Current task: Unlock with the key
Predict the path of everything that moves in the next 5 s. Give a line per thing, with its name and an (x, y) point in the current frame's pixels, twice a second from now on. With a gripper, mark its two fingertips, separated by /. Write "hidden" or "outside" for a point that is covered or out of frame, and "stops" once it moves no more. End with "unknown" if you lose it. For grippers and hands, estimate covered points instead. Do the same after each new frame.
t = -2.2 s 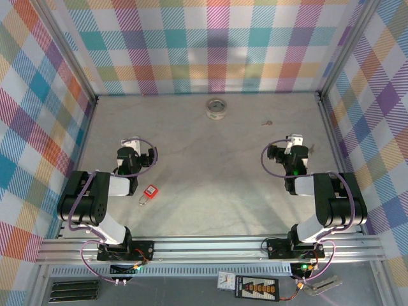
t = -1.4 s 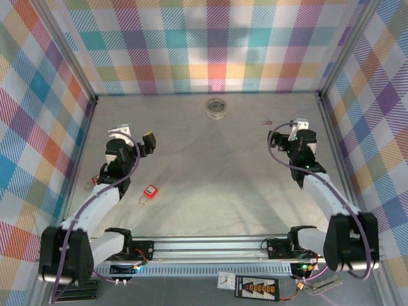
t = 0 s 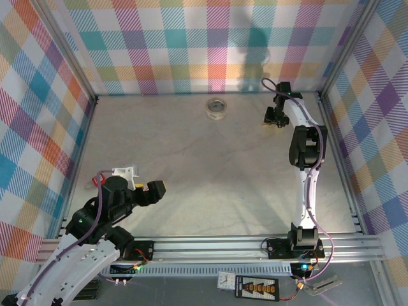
small metal key: (267, 123) (267, 123) (267, 123) hidden (251, 148) (237, 159) (222, 169) (221, 169) (217, 169) (212, 167) (206, 166)
robot's left gripper: (144, 186)/(163, 183) (145, 186)/(164, 183) (145, 186)/(164, 183) (161, 179)/(180, 177) (209, 174)/(224, 166) (222, 172)/(227, 157) (224, 174)/(224, 159) (221, 167)/(221, 160) (216, 161)/(215, 160) (215, 158)/(215, 158) (201, 148)/(201, 148)
robot's right gripper: (269, 122)/(277, 124) (269, 120)/(276, 122) (271, 126)/(273, 126) (269, 139)/(269, 139) (249, 149)/(249, 149) (233, 156)/(233, 156) (223, 166)/(223, 166) (222, 170)/(222, 170) (222, 170)/(222, 170) (219, 171)/(224, 172) (212, 159)/(215, 164)

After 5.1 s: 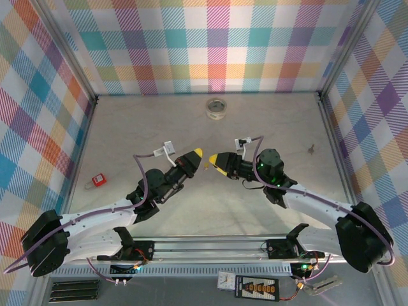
red padlock: hidden hidden hidden hidden hidden (149, 194) (149, 194) (149, 194) (147, 195) (147, 195) (164, 184)
small metal key: (205, 166) (203, 166) (201, 165) (200, 165) (204, 166) (214, 170) (218, 174) (219, 173) (219, 173) (220, 173) (226, 172)
robot's left gripper: (201, 150)/(201, 150) (200, 150)/(200, 150) (198, 151)/(198, 151) (198, 149)/(198, 149) (187, 159)/(195, 154) (138, 160)/(162, 153) (139, 182)/(162, 184) (140, 193)/(160, 194) (136, 192)/(154, 190) (140, 194)/(153, 192) (144, 194)/(154, 192)
robot's right gripper: (210, 159)/(213, 164) (202, 162)/(203, 165) (200, 164)/(200, 166) (199, 165)/(200, 166) (202, 170)/(202, 170) (217, 174)/(217, 174) (222, 176)/(222, 176) stops

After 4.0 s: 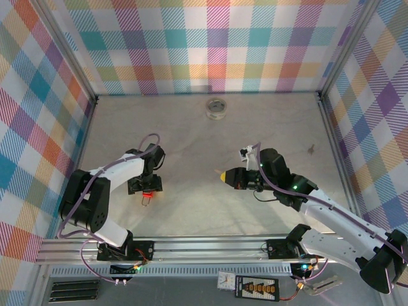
red padlock: (147, 195) (147, 195) (164, 184) (186, 170) hidden hidden hidden hidden hidden hidden hidden
small metal key: (219, 173) (220, 173) (226, 172) (232, 171) (234, 174) (232, 180) (230, 186) (229, 189) (229, 190) (229, 191) hidden
robot's left gripper: (136, 192)/(154, 190) (140, 194)/(153, 192) (144, 194)/(154, 192) (168, 177)/(176, 179) (203, 165)/(207, 173) (210, 178)/(211, 187) (213, 183)/(213, 193) (214, 183)/(214, 193) (214, 185)/(214, 195) (215, 186)/(215, 196) (216, 188)/(215, 198)
robot's right gripper: (222, 177)/(223, 177) (223, 178)/(223, 178) (223, 178)/(223, 178) (232, 175)/(232, 175) (239, 172)/(240, 172) (236, 185)/(236, 185) (232, 192)/(233, 191) (231, 193)/(232, 193) (231, 194)/(231, 194) (230, 195)/(230, 195) (229, 197)/(229, 197)

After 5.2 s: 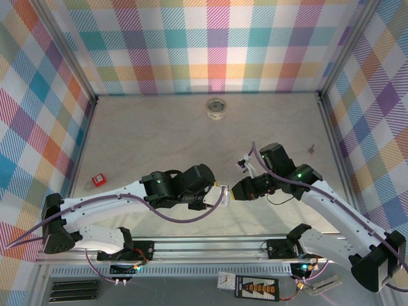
red padlock: hidden hidden (212, 194) (214, 189) (216, 185) (217, 180) (216, 179) (215, 177) (214, 177) (216, 183) (217, 189)
small metal key: hidden hidden (227, 194) hidden hidden hidden hidden hidden hidden hidden (231, 182)
robot's left gripper: (216, 189)/(215, 198) (217, 194)/(215, 204) (215, 191)/(214, 201) (220, 199)/(219, 209) (220, 190)/(219, 199) (220, 176)/(220, 184) (221, 169)/(224, 178) (217, 167)/(222, 174) (209, 173)/(213, 179) (214, 177)/(218, 183) (219, 179)/(222, 186)
robot's right gripper: (229, 197)/(229, 197) (228, 202)/(228, 202) (225, 200)/(225, 200) (227, 205)/(228, 205) (226, 199)/(226, 199) (224, 186)/(224, 186) (235, 160)/(241, 174) (243, 162)/(253, 175) (247, 169)/(260, 181) (249, 173)/(263, 184) (251, 174)/(265, 185)

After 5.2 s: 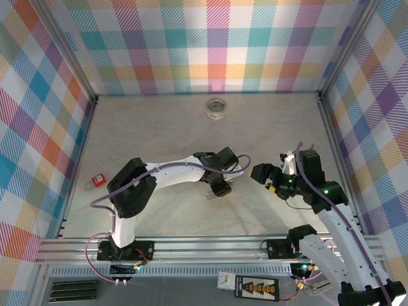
red padlock: (218, 191) (218, 191) (218, 191) (218, 191) (219, 189) (220, 185) (221, 180) (225, 179) stops
small metal key: (231, 182) hidden hidden hidden hidden hidden (225, 188) (228, 189) stops
robot's left gripper: (219, 178)/(225, 190) (207, 158)/(223, 177) (152, 159)/(174, 174) (155, 166)/(177, 179) (155, 166)/(177, 180) (154, 166)/(176, 180) (155, 167)/(177, 180) (155, 167)/(177, 179) (152, 166)/(174, 177) (176, 164)/(197, 174) (186, 166)/(206, 177)
robot's right gripper: (251, 174)/(265, 185) (248, 175)/(264, 184) (220, 197)/(235, 184) (222, 197)/(224, 178) (221, 193)/(221, 176) (222, 188)/(222, 183) (221, 183)/(226, 181) (219, 180)/(230, 181) (233, 155)/(255, 158) (286, 148)/(308, 160) (305, 154)/(316, 163)

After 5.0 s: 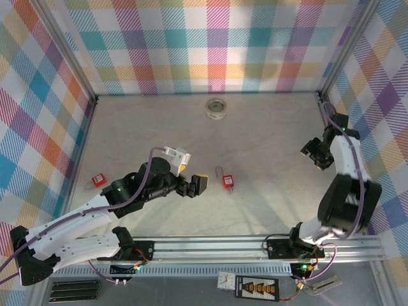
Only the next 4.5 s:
robot's right gripper: (305, 154)/(316, 163) (307, 149)/(316, 153) (307, 151)/(316, 154) (306, 151)/(314, 153) (307, 154)/(310, 154) (306, 154)/(307, 154) (292, 151)/(292, 151) (303, 149)/(313, 152) (304, 153)/(312, 155) (307, 154)/(309, 155)

